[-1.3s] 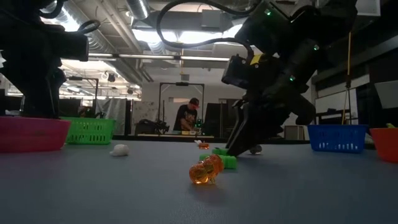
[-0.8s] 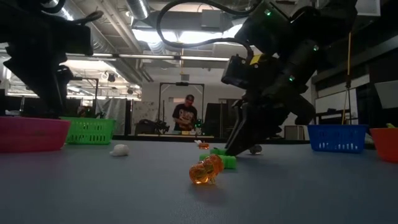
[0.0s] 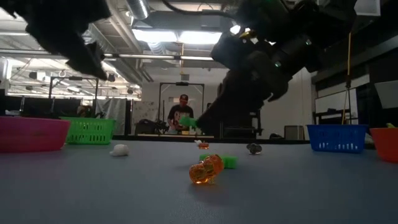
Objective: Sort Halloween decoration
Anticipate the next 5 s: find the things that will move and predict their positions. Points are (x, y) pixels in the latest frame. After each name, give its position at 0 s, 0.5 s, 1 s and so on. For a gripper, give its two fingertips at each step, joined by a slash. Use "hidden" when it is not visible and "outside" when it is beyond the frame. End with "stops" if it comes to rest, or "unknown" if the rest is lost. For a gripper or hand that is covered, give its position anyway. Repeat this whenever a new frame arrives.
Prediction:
small green toy: (188, 122) (177, 83) (166, 44) (157, 12) (160, 7) (160, 6) (159, 6) hidden hidden hidden hidden
robot's left gripper: (107, 79)/(95, 66) (141, 33)/(127, 23) (151, 20)/(141, 9) (159, 14)/(151, 2) (161, 11)/outside (164, 12)/outside (170, 22)/(165, 10) (170, 20)/(166, 8) (168, 26)/(163, 16) (167, 26)/(164, 19) (167, 24)/(165, 21)
robot's right gripper: (196, 120)/(196, 120) (171, 70)/(172, 72) (163, 24)/(163, 28) (163, 12)/(164, 16) (165, 7)/(166, 11) (165, 7)/(166, 11) (165, 9)/(166, 13) (164, 27)/(165, 30) stops

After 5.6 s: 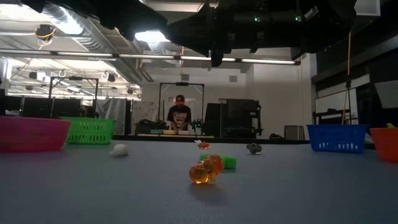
small green toy: hidden hidden hidden (57, 99) (44, 125) (33, 146) stops
robot's left gripper: (166, 24)/(166, 22) (166, 24)/(166, 23) (134, 40)/(133, 39) (43, 105)/(41, 104) (42, 107)/(38, 105) (44, 108)/(35, 103) (68, 96)/(60, 87) (124, 59)/(119, 41) (124, 102)/(110, 96) (127, 141)/(116, 145) (129, 151)/(121, 157)
robot's right gripper: (164, 25)/(165, 28) (162, 20)/(166, 32) (171, 47)/(173, 60) (183, 79)/(184, 87) stops

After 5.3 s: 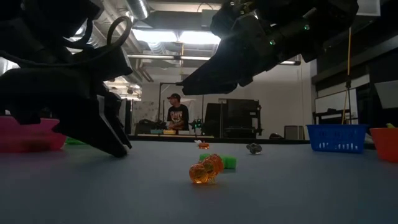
white ghost figure: (119, 150) (119, 150) (119, 150) hidden hidden (93, 148) (93, 148) (92, 149) (92, 149) (92, 149) hidden
robot's left gripper: (129, 152)/(122, 157) (126, 154)/(121, 158) (126, 154)/(121, 158) (128, 153)/(123, 156) (129, 153)/(125, 155) (137, 151)/(135, 154) (139, 134)/(138, 134) (103, 139)/(97, 138) (101, 146)/(96, 146) (98, 158)/(92, 159) (95, 159)/(91, 160)

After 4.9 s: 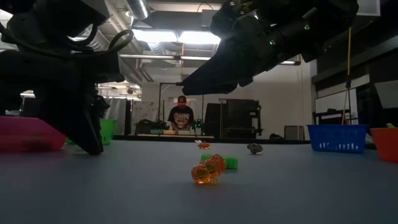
white ghost figure: hidden (81, 149) (79, 147) (95, 129) hidden hidden hidden hidden hidden hidden hidden
robot's left gripper: (95, 159)/(91, 160) (94, 159)/(91, 160) (97, 153)/(95, 153) (113, 133)/(111, 133) (165, 85)/(164, 83) (222, 30)/(223, 28) (261, 47)/(263, 44) (299, 55)/(301, 53) (319, 71)/(322, 70) (322, 101)/(325, 100) (319, 106)/(322, 105)
robot's right gripper: (183, 79)/(184, 87) (183, 79)/(184, 87) (183, 79)/(184, 87) (183, 79)/(184, 87) (210, 39)/(207, 52) outside outside stops

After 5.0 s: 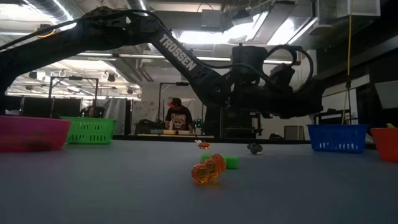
dark translucent figure: (254, 149) (254, 149) (254, 149) (254, 149) (254, 149) (256, 149) (262, 149) stops
robot's left gripper: (320, 105)/(323, 104) (316, 109)/(325, 107) (315, 98)/(324, 96) (297, 85)/(303, 84) (265, 113)/(267, 112) (253, 140)/(253, 142) (253, 141)/(254, 144) (268, 129)/(269, 131) (268, 134)/(269, 136) (268, 141)/(270, 144) (265, 145)/(267, 148)

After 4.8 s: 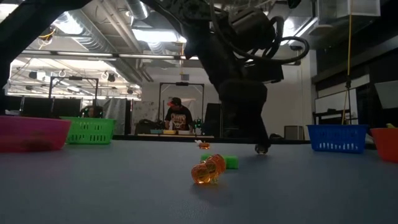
dark translucent figure: (261, 149) hidden hidden hidden hidden hidden (117, 100) (91, 114) hidden hidden hidden
robot's left gripper: (267, 142)/(269, 144) (263, 154)/(265, 157) (263, 156)/(263, 158) (264, 151)/(264, 153) (243, 115)/(243, 115) (170, 98)/(167, 97) (125, 103)/(122, 103) (88, 110)/(85, 111) (83, 112)/(78, 114) (85, 107)/(78, 110) (104, 80)/(102, 80)
robot's right gripper: outside outside outside outside outside outside outside outside outside/(251, 7) outside/(248, 1) outside/(229, 10)

